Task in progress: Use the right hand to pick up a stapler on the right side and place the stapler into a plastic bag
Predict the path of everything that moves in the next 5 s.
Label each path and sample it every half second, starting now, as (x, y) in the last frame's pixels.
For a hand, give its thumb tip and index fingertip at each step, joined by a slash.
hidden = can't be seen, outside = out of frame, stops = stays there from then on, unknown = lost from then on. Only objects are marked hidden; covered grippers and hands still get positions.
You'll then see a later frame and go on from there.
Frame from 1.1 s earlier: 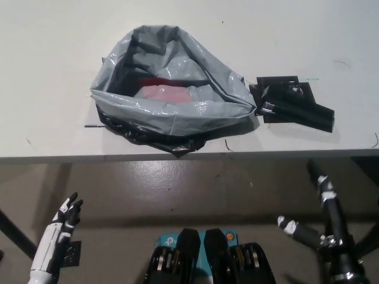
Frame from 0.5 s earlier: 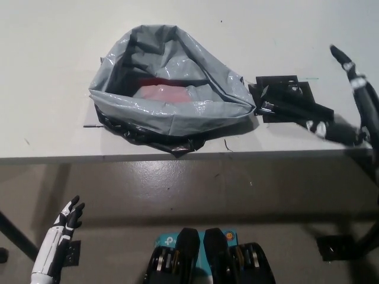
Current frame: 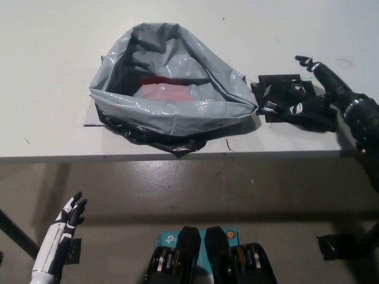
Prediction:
black stapler: (297, 110) (297, 110) (298, 106) (300, 99) (316, 95) (297, 86) (274, 45) (225, 45) (179, 54) (162, 58) (172, 79)
left hand: (86, 200)/(81, 193) (89, 195)/(83, 188) (90, 192)/(85, 185) (91, 190)/(85, 183) (91, 191)/(86, 183) (91, 186)/(85, 179) (92, 185)/(86, 178) (94, 186)/(88, 177) (101, 185)/(95, 177) (110, 184)/(105, 177) (115, 181)/(110, 173)
right hand: (278, 111)/(296, 57) (277, 117)/(293, 77) (278, 110)/(295, 80) (280, 98)/(301, 80) (312, 81)/(325, 82) (293, 61)/(304, 71) (265, 22)/(279, 33) (217, 25)/(233, 31) (164, 39)/(182, 34) (144, 52)/(157, 35) (161, 67)/(163, 34)

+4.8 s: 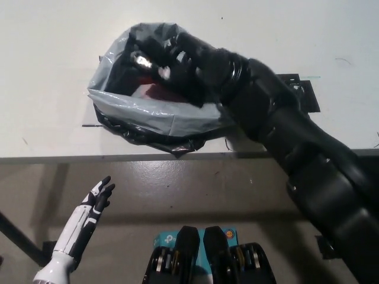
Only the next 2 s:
black stapler: (170, 73) (176, 88) (179, 93) stops
gray and black plastic bag: (170, 92) (178, 93) (182, 93) stops
left hand: (114, 185)/(110, 177) (116, 176)/(112, 168) (118, 174)/(114, 166) (120, 176)/(115, 167) (122, 163)/(117, 155)
right hand: (152, 69)/(160, 45) (175, 64)/(168, 17) (179, 44)/(172, 2) (205, 69)/(207, 11) (251, 108)/(271, 39)

